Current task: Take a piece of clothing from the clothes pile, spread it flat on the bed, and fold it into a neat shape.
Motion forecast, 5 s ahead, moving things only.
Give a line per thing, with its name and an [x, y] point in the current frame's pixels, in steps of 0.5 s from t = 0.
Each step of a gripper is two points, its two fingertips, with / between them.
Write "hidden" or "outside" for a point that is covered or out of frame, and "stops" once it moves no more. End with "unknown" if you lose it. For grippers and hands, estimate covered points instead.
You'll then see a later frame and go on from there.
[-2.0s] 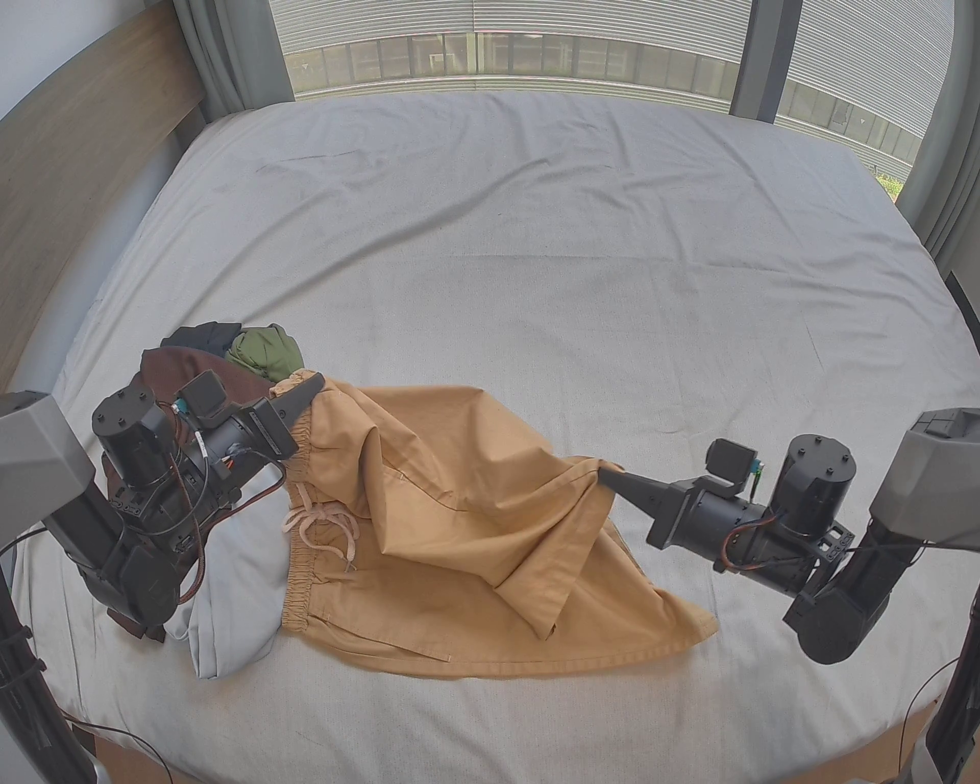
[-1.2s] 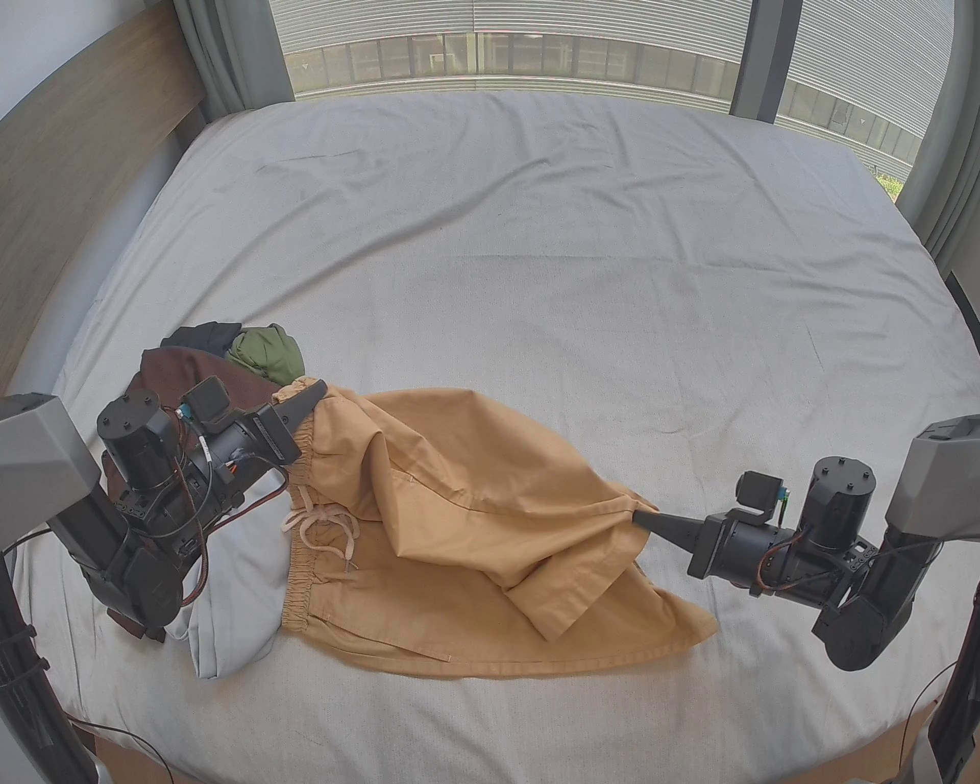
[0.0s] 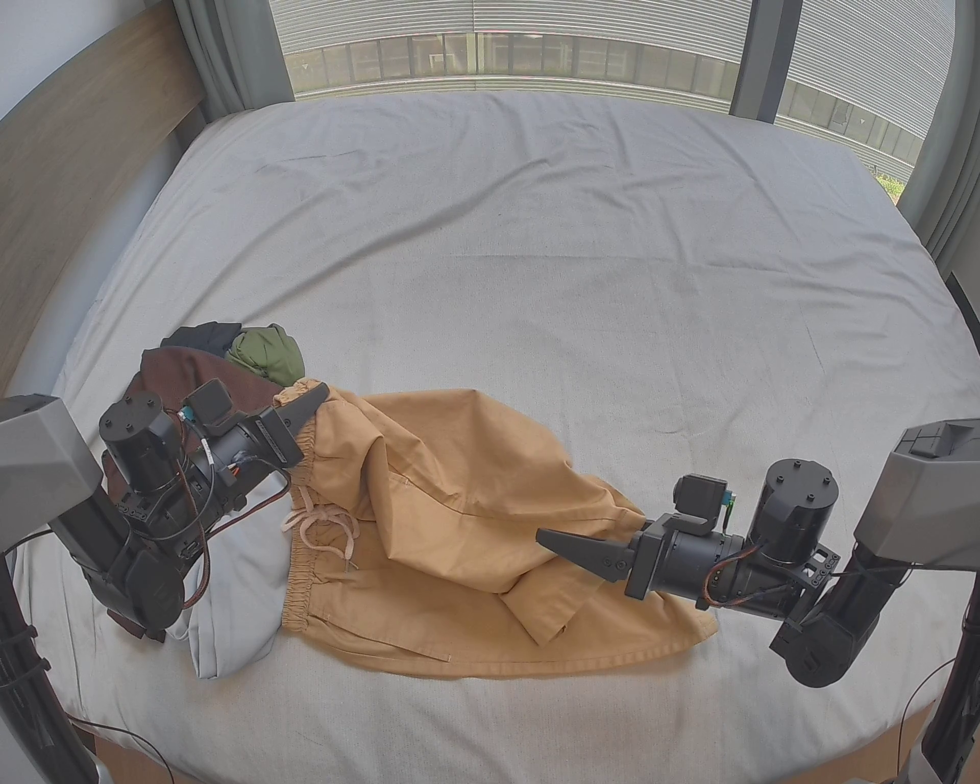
tan drawstring shorts: [464, 547] [464, 547] [467, 527] [465, 507] [466, 496] [469, 486] [474, 477] [480, 470] [486, 466] [488, 462] [490, 453]
robot's left gripper: [322, 390]/[325, 389] [322, 389]/[324, 388] [307, 352]/[310, 351] [287, 310]/[289, 309] [276, 296]/[278, 294] [280, 315]/[281, 314] [267, 314]/[269, 312] [264, 322]/[266, 320] [269, 332]/[271, 331] [269, 330]/[272, 330] [264, 323]/[267, 322]
robot's right gripper: [542, 529]/[581, 512] [557, 509]/[562, 507] [586, 446]/[588, 445] [636, 389]/[638, 389] [660, 365]/[662, 365] [688, 332]/[689, 332] [705, 314]/[706, 315] [723, 301]/[724, 301] [736, 289]/[737, 289] [739, 286]/[741, 287] [754, 268]/[755, 268]

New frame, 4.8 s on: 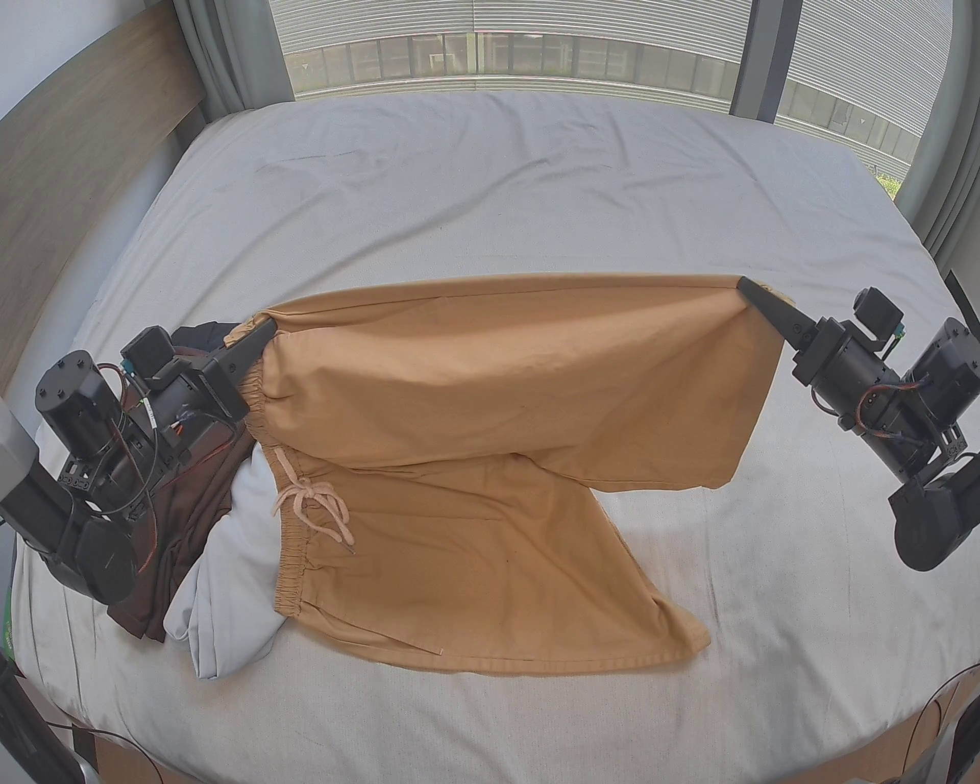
tan drawstring shorts: [488, 456] [492, 449] [485, 449] [481, 452] [481, 458] [481, 458] [482, 459] [482, 461] [478, 468] [474, 475] [470, 481]
robot's left gripper: [265, 324]/[268, 323] [263, 320]/[266, 320] [261, 316]/[264, 316] [266, 307]/[268, 306] [283, 306]/[286, 305] [292, 302]/[295, 301] [305, 304]/[308, 303] [307, 310]/[315, 307] [282, 308]/[331, 290] [282, 360]/[332, 342] [276, 413]/[323, 403]
robot's right gripper: [749, 276]/[750, 277] [760, 259]/[761, 259] [757, 264]/[758, 265] [734, 289]/[735, 289] [710, 281]/[711, 281] [692, 289]/[694, 289] [680, 280]/[681, 280] [677, 275]/[679, 276] [652, 284]/[690, 287] [635, 359]/[679, 351] [635, 428]/[681, 415]

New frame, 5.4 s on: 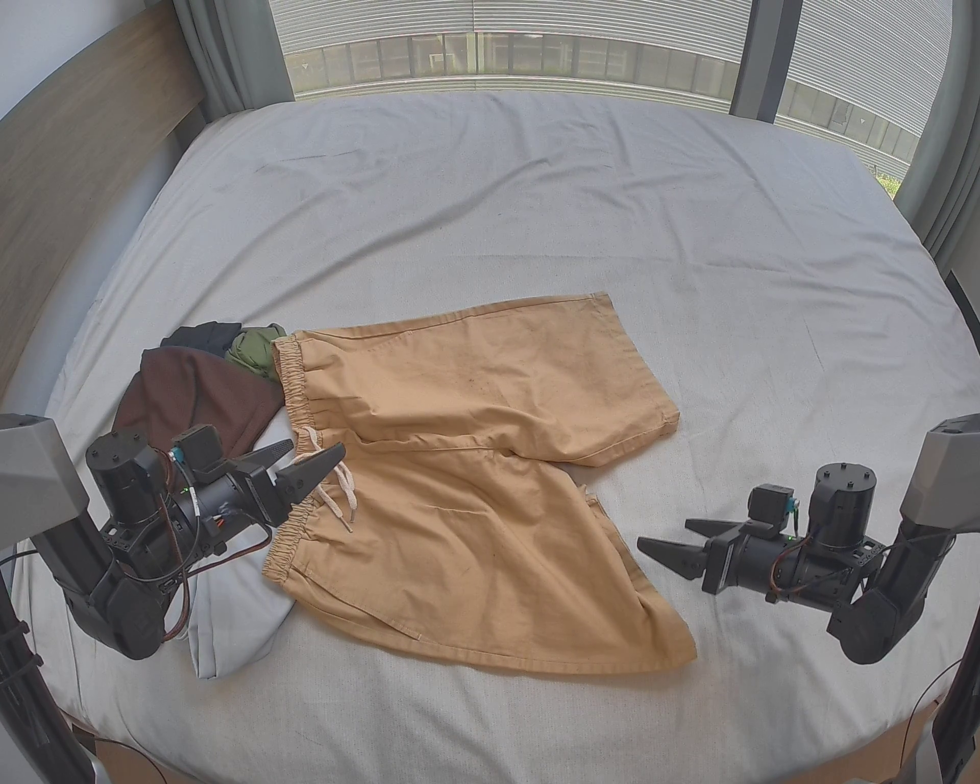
robot's left gripper: [291, 442]/[340, 448] [302, 454]/[352, 462] [306, 458]/[356, 466] [308, 463]/[358, 471] [314, 468]/[364, 476] [317, 473]/[367, 482] [318, 477]/[368, 486] [319, 481]/[370, 490] [320, 482]/[371, 491] [325, 487]/[376, 497] [325, 488]/[376, 499]
robot's right gripper: [642, 534]/[689, 517] [631, 575]/[676, 557] [599, 598]/[642, 585] [577, 589]/[613, 585] [601, 525]/[629, 529] [590, 497]/[624, 510] [582, 490]/[606, 525] [581, 487]/[597, 538] [582, 501]/[586, 521] [595, 498]/[596, 501] [599, 478]/[608, 509]

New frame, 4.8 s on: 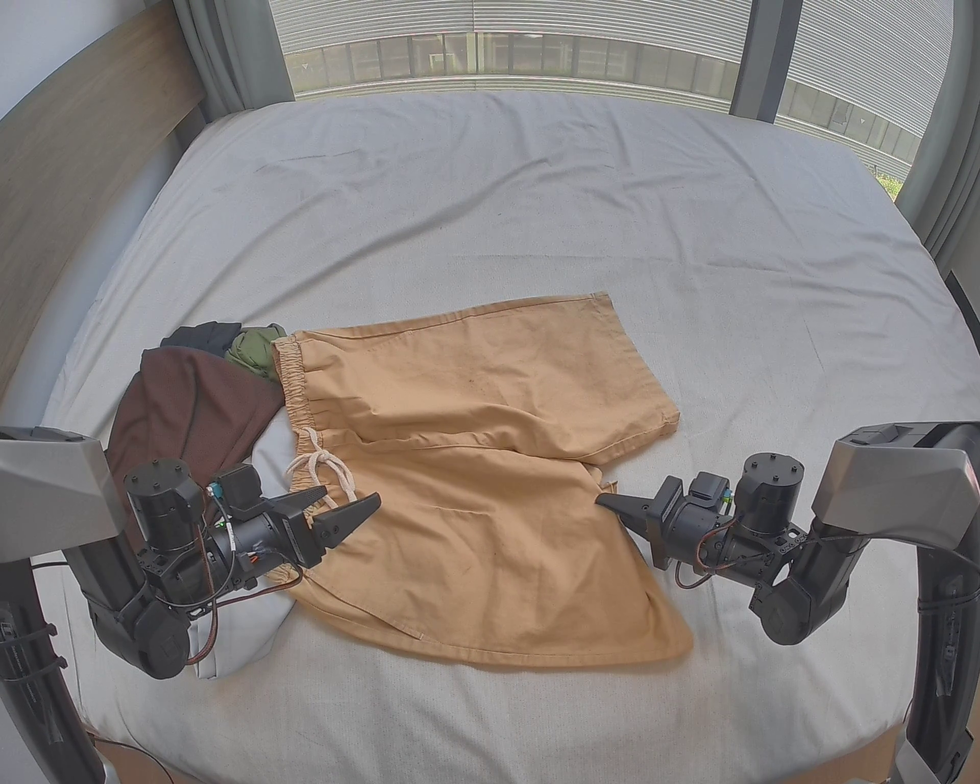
robot's left gripper: [325, 488]/[376, 498] [325, 489]/[377, 499] [328, 491]/[379, 502] [328, 492]/[379, 503] [326, 492]/[378, 503] [324, 495]/[376, 506] [323, 498]/[375, 508] [299, 490]/[349, 496] [253, 471]/[297, 472] [258, 517]/[301, 520] [269, 565]/[314, 571]
robot's right gripper: [601, 494]/[602, 498] [600, 462]/[613, 512] [605, 480]/[606, 486] [633, 467]/[633, 469] [664, 459]/[664, 461] [687, 459]/[687, 460] [698, 444]/[699, 445] [693, 404]/[709, 436] [640, 420]/[671, 430] [625, 439]/[658, 444] [622, 446]/[656, 451]

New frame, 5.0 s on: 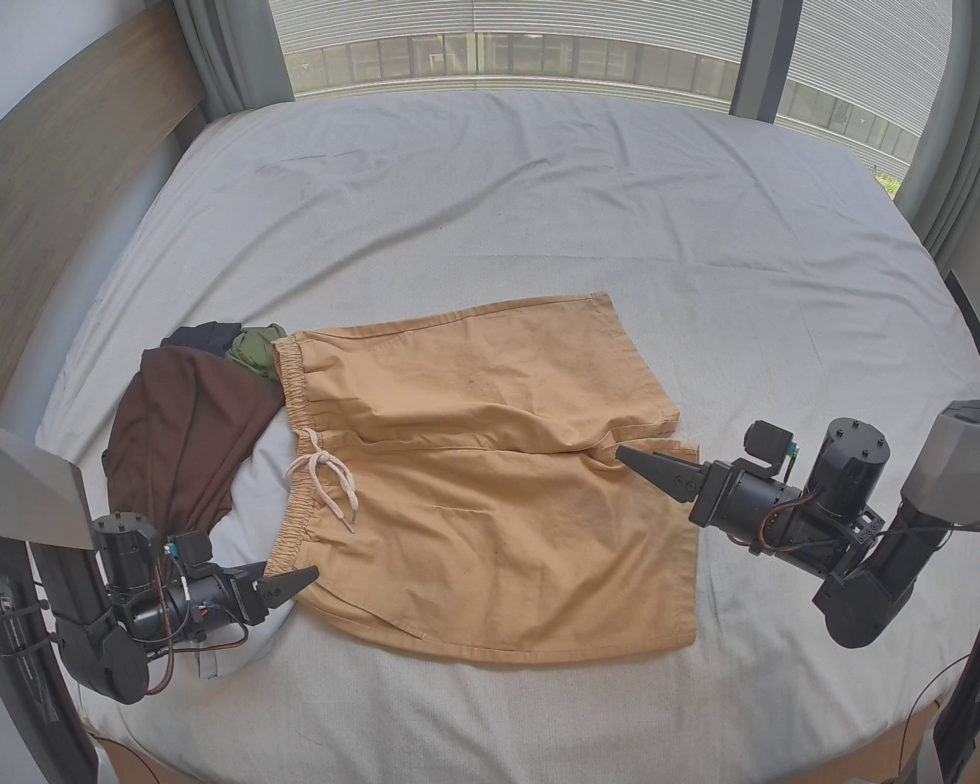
tan drawstring shorts: [485, 479] [485, 479] [485, 482] [485, 487] [485, 488] [485, 488] [487, 494] [488, 500] [490, 507] [491, 519] [489, 510]
robot's left gripper: [269, 565]/[314, 571] [275, 563]/[316, 568] [292, 587]/[296, 587] [290, 617]/[294, 619] [291, 607]/[294, 609] [291, 608]/[295, 609] [292, 608]/[295, 610] [291, 619]/[295, 621] [291, 643]/[295, 644] [289, 675]/[293, 677] [283, 651]/[287, 653]
robot's right gripper: [622, 446]/[656, 451] [617, 457]/[653, 459] [625, 510]/[666, 500] [669, 578]/[715, 555] [668, 630]/[714, 607] [649, 636]/[691, 619] [664, 629]/[671, 627] [669, 635]/[673, 634] [680, 655]/[684, 653] [687, 677]/[692, 674] [688, 658]/[692, 655]

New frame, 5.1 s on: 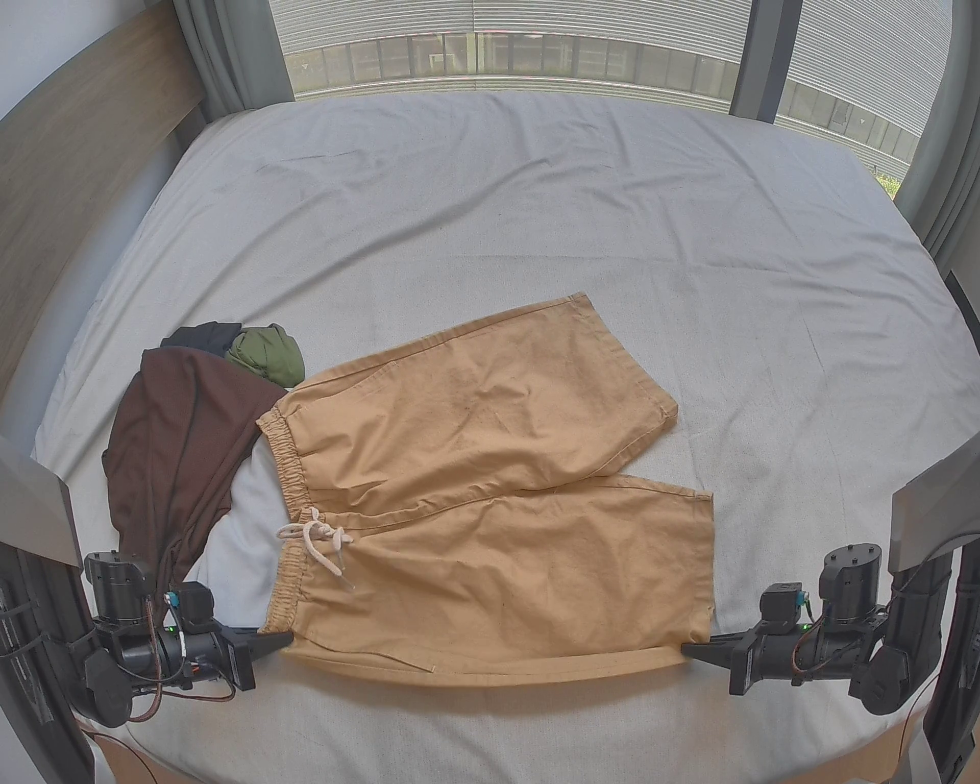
tan drawstring shorts: [488, 507] [484, 495] [484, 479] [485, 463] [486, 448] [487, 436] [489, 424] [489, 414] [484, 409] stops
robot's left gripper: [285, 636]/[289, 638] [296, 598]/[300, 600] [291, 555]/[295, 556] [283, 517]/[286, 518] [273, 481]/[276, 480] [268, 458]/[271, 457] [272, 442]/[275, 440] [270, 434]/[273, 432] [268, 423]/[270, 421] [265, 411]/[268, 409] [263, 409]/[267, 407]
robot's right gripper: [686, 645]/[690, 642] [679, 576]/[683, 573] [682, 520]/[686, 518] [684, 491]/[688, 489] [683, 448]/[687, 448] [676, 391]/[680, 391] [666, 349]/[670, 350] [661, 298]/[665, 300] [643, 273]/[648, 274] [623, 273]/[628, 274] [612, 281]/[617, 283]

